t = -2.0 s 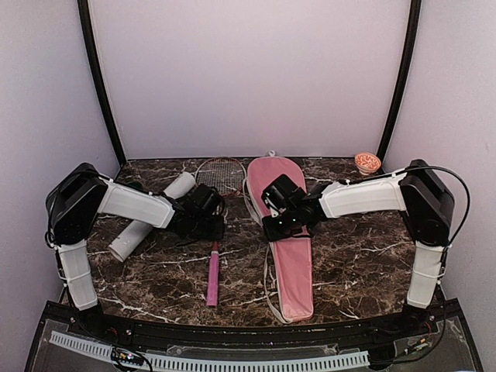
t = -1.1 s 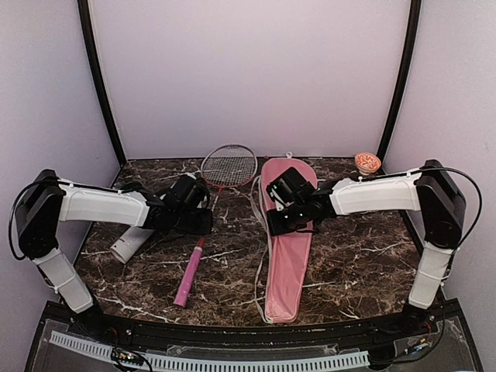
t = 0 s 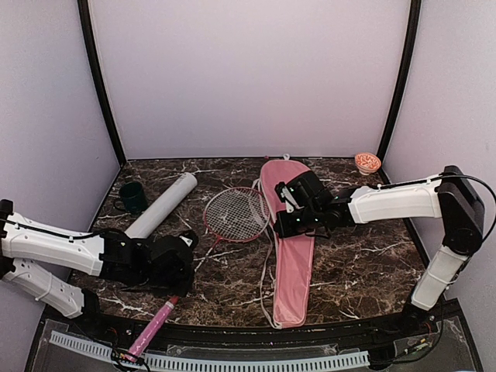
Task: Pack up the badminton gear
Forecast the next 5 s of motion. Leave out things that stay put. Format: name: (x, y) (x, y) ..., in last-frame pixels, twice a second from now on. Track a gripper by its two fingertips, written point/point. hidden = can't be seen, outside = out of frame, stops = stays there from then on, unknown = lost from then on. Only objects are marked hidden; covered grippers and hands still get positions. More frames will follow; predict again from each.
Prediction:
badminton racket with pink handle: (203, 265) (225, 262) (248, 253) (257, 245) (255, 242) (256, 239) (261, 238) (263, 236) (263, 232) stops
pink racket bag: (290, 235) (280, 238) (277, 242) (279, 243) (280, 236) (279, 233) (278, 233) (276, 231) (275, 229) stops
robot's left gripper: (191, 279)/(192, 279) (218, 274)/(219, 275) (246, 260)/(248, 260) (254, 243)/(267, 245) (217, 257)/(230, 272) (213, 303)/(216, 327) (224, 318)/(225, 329) (254, 310)/(255, 316) (257, 299)/(260, 312) stops
robot's right gripper: (275, 228)/(275, 228) (263, 231)/(264, 231) (258, 237)/(259, 237) (268, 239)/(269, 239) (263, 237)/(263, 237) (265, 232)/(265, 231) (263, 233)/(264, 232) (261, 238)/(262, 237) (265, 240)/(275, 234) (271, 270)/(282, 265) (277, 281)/(286, 277)

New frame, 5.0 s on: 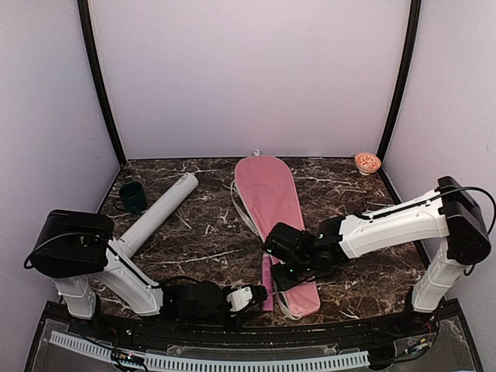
robot's left gripper: (259, 299)/(263, 310) (260, 302)/(263, 310) (266, 301)/(268, 307) (274, 304)/(276, 310) (274, 301)/(276, 307) (275, 300)/(277, 306) (276, 301)/(277, 306) (284, 301)/(285, 305) (285, 301)/(286, 305) (286, 299)/(287, 303) (285, 301)/(287, 310)
robot's right gripper: (277, 281)/(286, 276) (283, 281)/(283, 280) (279, 277)/(280, 276) (275, 277)/(276, 277) (273, 274)/(287, 270) (317, 279)/(328, 279) (308, 293)/(314, 294) (305, 296)/(311, 298) (303, 297)/(308, 300) (293, 301)/(299, 305) (287, 304)/(293, 308)

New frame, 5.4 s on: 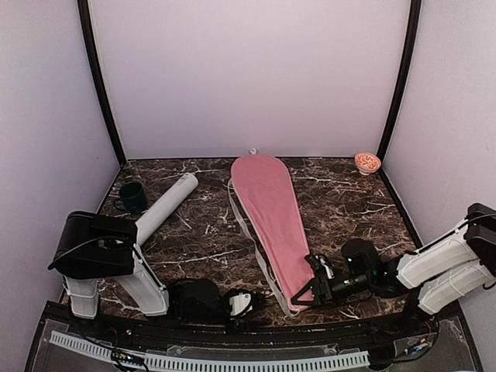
pink racket bag: (274, 222) (276, 219) (277, 217) (277, 217) (276, 218) (275, 217) (274, 218) (274, 219) (274, 219) (276, 223) (283, 235)
robot's left gripper: (266, 303)/(268, 323) (278, 297)/(281, 319) (278, 297)/(280, 308) (290, 294)/(291, 297) (298, 290)/(299, 292) (300, 286)/(302, 292) (267, 293)/(270, 305) (227, 254)/(237, 263) (196, 238)/(207, 242) (193, 238)/(204, 241) (192, 239)/(203, 243)
robot's right gripper: (292, 301)/(300, 304) (299, 285)/(314, 289) (323, 276)/(337, 279) (318, 279)/(325, 281) (314, 282)/(320, 284) (309, 281)/(315, 284) (315, 278)/(327, 280) (290, 230)/(305, 228) (242, 232)/(257, 226) (243, 235)/(245, 233) (265, 266)/(266, 265)

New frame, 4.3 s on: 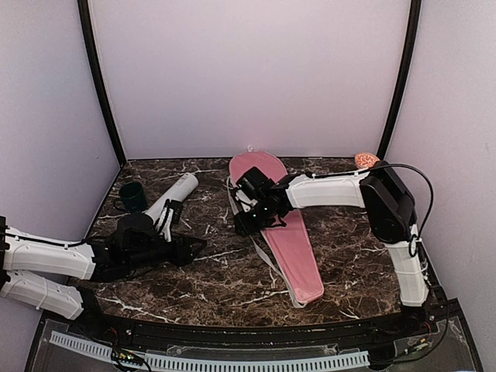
pink racket bag: (274, 219) (280, 230) (289, 245) (291, 248) (291, 248) (290, 247) (292, 250) (293, 254) (293, 256) stops
robot's left gripper: (194, 239)/(205, 243) (191, 238)/(203, 241) (195, 243)/(207, 247) (199, 237)/(211, 240) (202, 237)/(213, 240) (204, 238)/(214, 241) (210, 235)/(219, 238) (221, 223)/(230, 228) (223, 217)/(231, 223) (226, 213)/(232, 218) (229, 219)/(229, 219)
robot's right gripper: (237, 232)/(251, 226) (252, 250)/(253, 249) (259, 291)/(266, 284) (264, 240)/(275, 233) (268, 256)/(282, 244) (274, 245)/(275, 244) (281, 234)/(282, 233) (282, 242)/(283, 241) (282, 246)/(283, 245) stops

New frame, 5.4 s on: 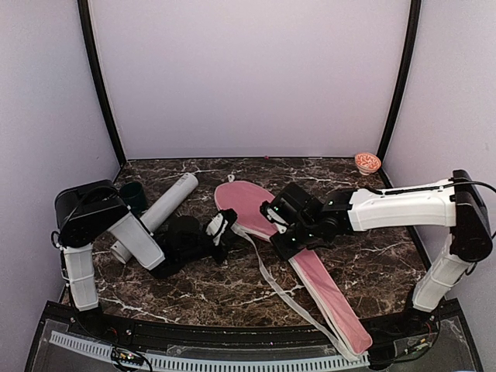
pink racket bag: (287, 259) (282, 261) (277, 256) (276, 255) (276, 255) (281, 253) (287, 252) (291, 255) (294, 258) stops
robot's left gripper: (240, 236)/(240, 236) (250, 246)/(250, 246) (244, 237)/(244, 237) stops
robot's right gripper: (276, 247)/(277, 247) (267, 251)/(277, 245) (263, 249)/(274, 242) (252, 259)/(266, 253) (259, 260)/(259, 260) (273, 224)/(274, 224) (291, 238)/(291, 238) (291, 240)/(291, 240) (306, 250)/(312, 247) (297, 245)/(312, 237) (289, 252)/(299, 246)

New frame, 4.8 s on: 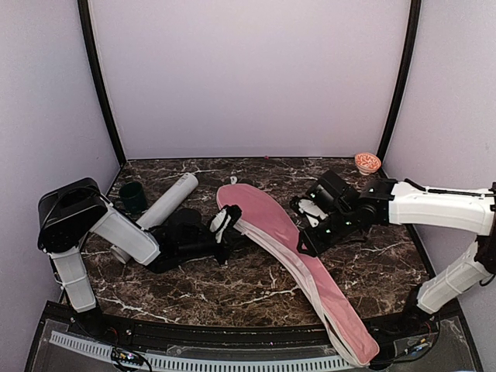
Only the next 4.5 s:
pink racket bag: (292, 260) (292, 260) (291, 260) (281, 262) (273, 254) (273, 250) stops
robot's left gripper: (246, 238)/(247, 238) (247, 238)/(247, 238) (249, 238)/(249, 239) (267, 266)/(267, 266) (261, 249)/(262, 250) (261, 242)/(261, 242) stops
robot's right gripper: (298, 250)/(308, 244) (280, 259)/(289, 253) (280, 256)/(280, 255) (276, 252)/(276, 252) (286, 243)/(297, 239) (302, 285)/(309, 281) (304, 300)/(312, 296) (309, 292)/(309, 292) (309, 294)/(315, 290) (307, 306)/(315, 301)

